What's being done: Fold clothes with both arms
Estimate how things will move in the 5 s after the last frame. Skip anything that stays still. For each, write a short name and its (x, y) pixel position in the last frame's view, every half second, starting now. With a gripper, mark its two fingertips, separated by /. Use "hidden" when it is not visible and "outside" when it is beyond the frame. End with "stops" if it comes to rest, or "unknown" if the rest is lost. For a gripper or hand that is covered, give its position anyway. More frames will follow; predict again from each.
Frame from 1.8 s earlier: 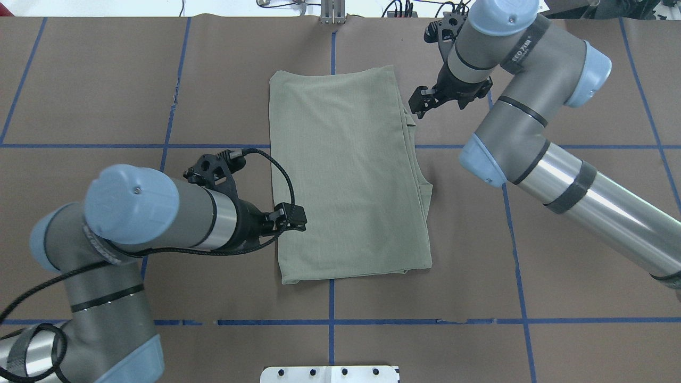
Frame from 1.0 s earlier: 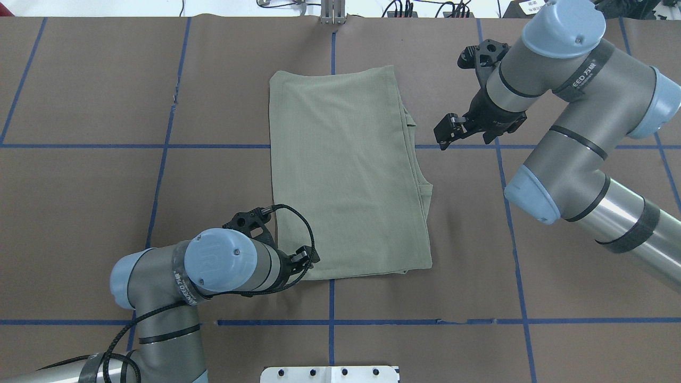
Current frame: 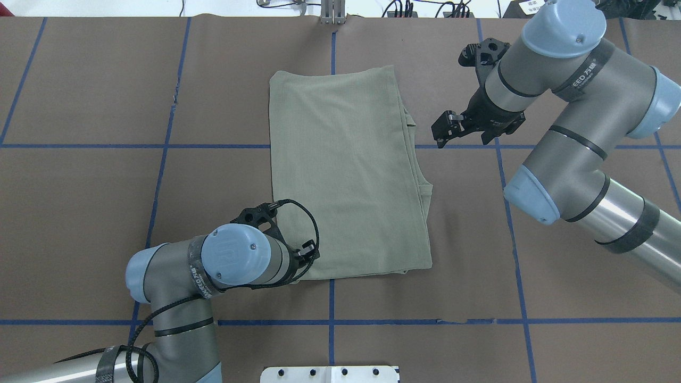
olive green shirt: (348, 177) (348, 177) (347, 178) (346, 179) (345, 181) (343, 185) (342, 188) stops
robot's left gripper: (283, 274)/(309, 260) (285, 271)/(303, 261) (285, 272)/(301, 264) (292, 270)/(294, 269) (291, 273)/(293, 272) (292, 279)/(294, 278) (293, 283)/(295, 282) stops
robot's right gripper: (440, 144)/(481, 141) (440, 144)/(481, 141) (441, 145)/(481, 141) (440, 145)/(481, 143) (416, 180)/(458, 184) (399, 234)/(441, 245) (391, 260)/(431, 275) (390, 265)/(429, 280) (392, 266)/(431, 280) (394, 267)/(428, 280) (402, 272)/(411, 275)

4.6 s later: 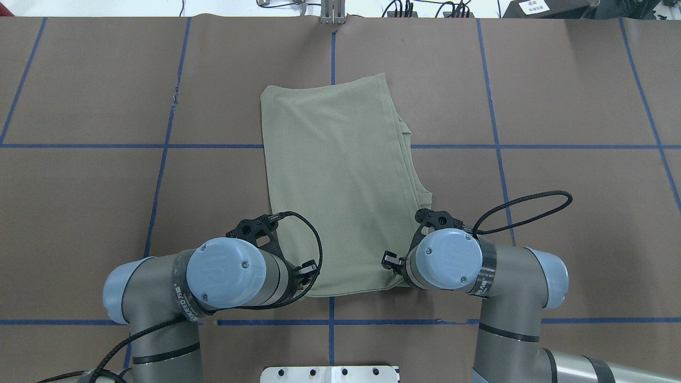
olive green shirt: (342, 189) (340, 195) (338, 201) (332, 223) (328, 247) (328, 235) (331, 214) (330, 208) (327, 202) (325, 196) (323, 189)
robot's left gripper: (297, 285)/(299, 284) (296, 285)/(298, 284) (295, 288)/(297, 287) (283, 331)/(286, 330) (271, 353)/(274, 352) (269, 294)/(272, 293) (273, 216)/(275, 215) (273, 180)/(275, 179) (261, 143)/(263, 142) (214, 104)/(244, 95) (202, 101)/(240, 94)
robot's right gripper: (396, 269)/(423, 279) (402, 271)/(405, 273) (398, 270)/(401, 271) (400, 294)/(403, 296) (387, 334)/(391, 335) (374, 268)/(377, 270) (368, 209)/(371, 211) (360, 175)/(362, 176) (355, 144)/(365, 153) (367, 105)/(395, 128) (359, 101)/(390, 124)

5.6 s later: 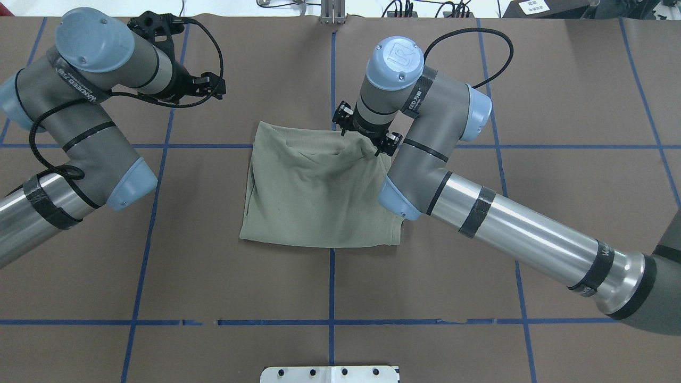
robot's left gripper: (180, 100)/(219, 96) (180, 100)/(219, 96) (180, 100)/(219, 96) (181, 100)/(220, 96) (177, 98)/(217, 94) (121, 108)/(162, 108) (2, 108)/(47, 121) outside outside outside outside
robot's right gripper: (345, 134)/(377, 153) (356, 144)/(370, 152) (370, 140)/(371, 140) (372, 130)/(381, 135) (371, 107)/(403, 127) (451, 111)/(493, 123) (559, 134)/(608, 136) (677, 149)/outside outside outside outside

